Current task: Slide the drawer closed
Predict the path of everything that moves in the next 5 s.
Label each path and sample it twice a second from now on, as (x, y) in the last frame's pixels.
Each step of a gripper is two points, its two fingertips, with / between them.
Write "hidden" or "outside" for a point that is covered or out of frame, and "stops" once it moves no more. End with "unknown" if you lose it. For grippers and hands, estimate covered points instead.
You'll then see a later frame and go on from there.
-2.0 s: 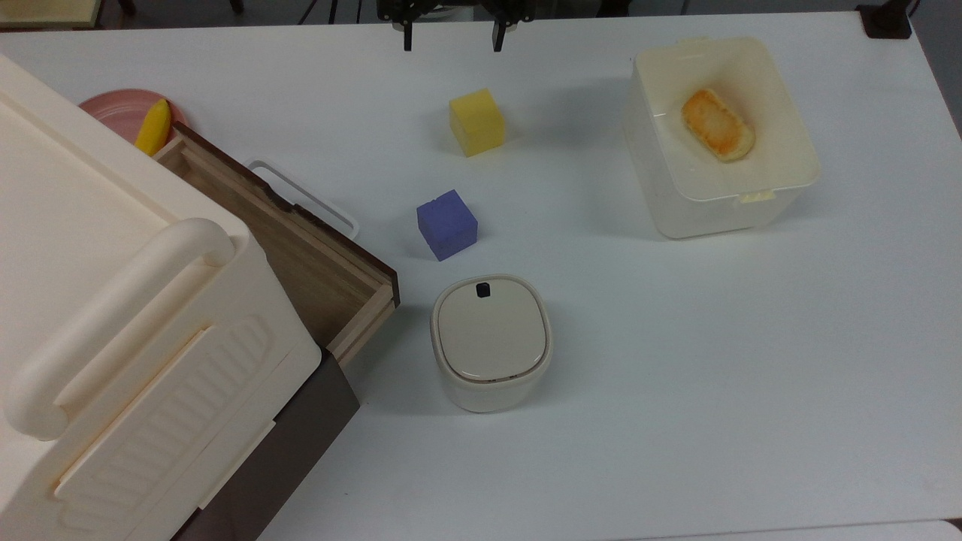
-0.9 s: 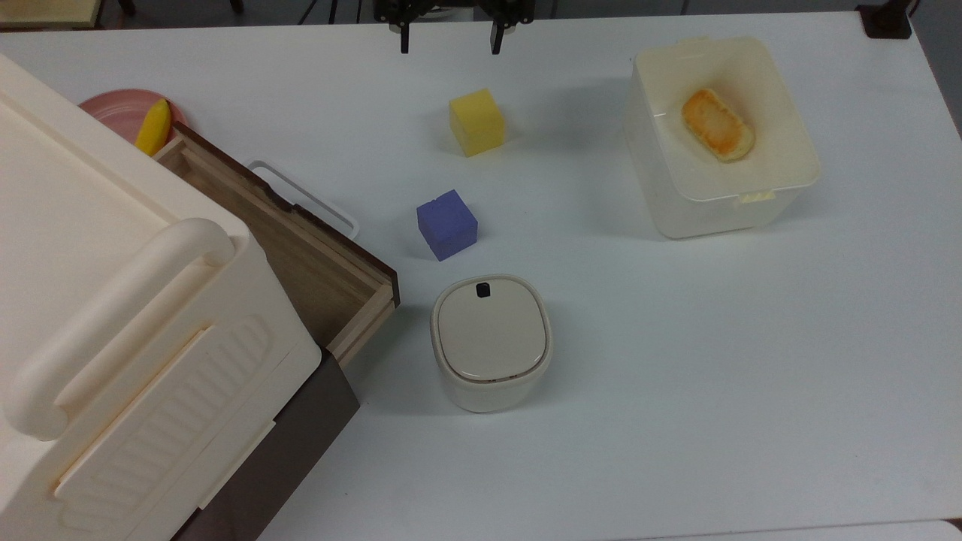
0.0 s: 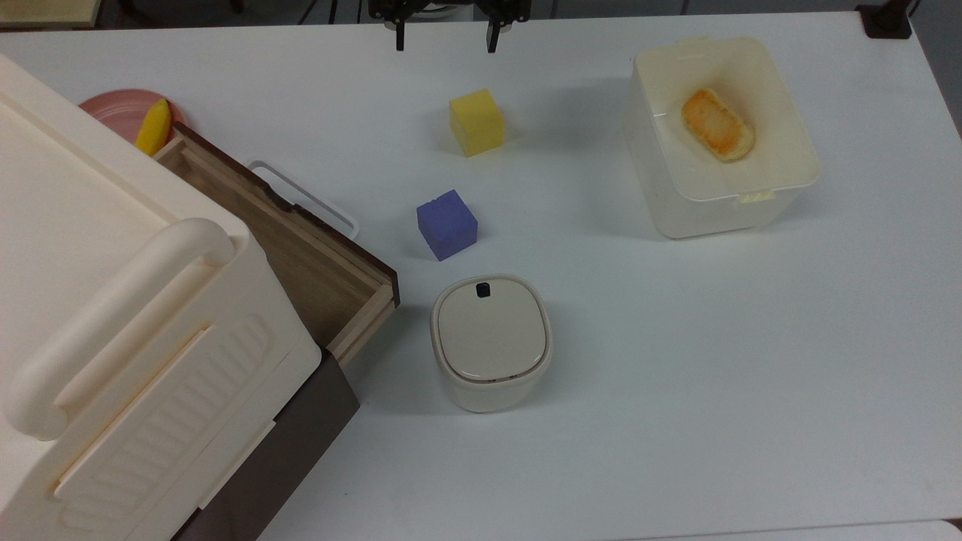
gripper: (404, 44)/(488, 46) (402, 44)/(486, 47) (400, 45)/(484, 47) (398, 47)/(482, 49) (398, 60)/(480, 63) (399, 86)/(456, 85) (417, 88)/(418, 88) (363, 144)/(364, 144) (344, 173)/(344, 173) (345, 191)/(346, 191) (344, 199)/(344, 199)

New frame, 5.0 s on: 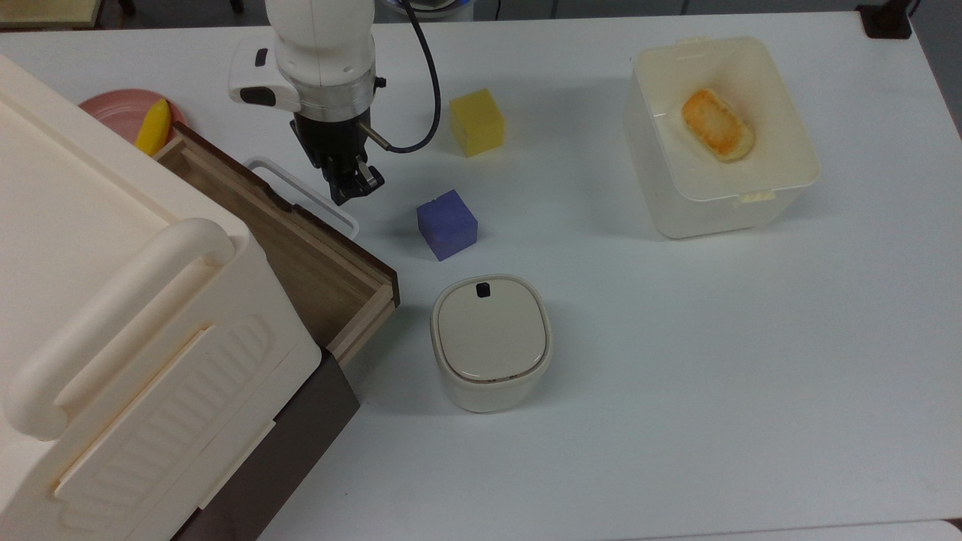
wooden drawer with white handle: (223, 286) (223, 286) (217, 291) (201, 306) (183, 325) (170, 338) (157, 351) hidden hidden hidden hidden
gripper: (344, 198)/(344, 199) (340, 202)/(341, 202) (337, 208)/(338, 208) (321, 224)/(322, 224) (306, 236)/(307, 236) (290, 247)/(291, 247) (276, 258)/(276, 258) (270, 264)/(271, 264) (265, 268)/(265, 268) (291, 214)/(327, 242) (365, 146)/(419, 179)

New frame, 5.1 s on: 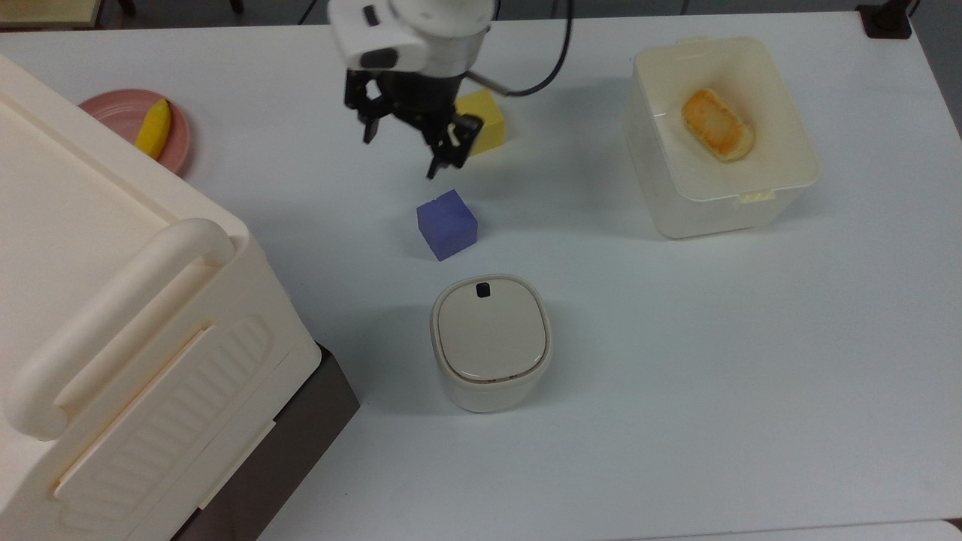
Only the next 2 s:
gripper: (375, 139)/(432, 172) (426, 59)/(508, 69) (440, 31)/(521, 25) stops

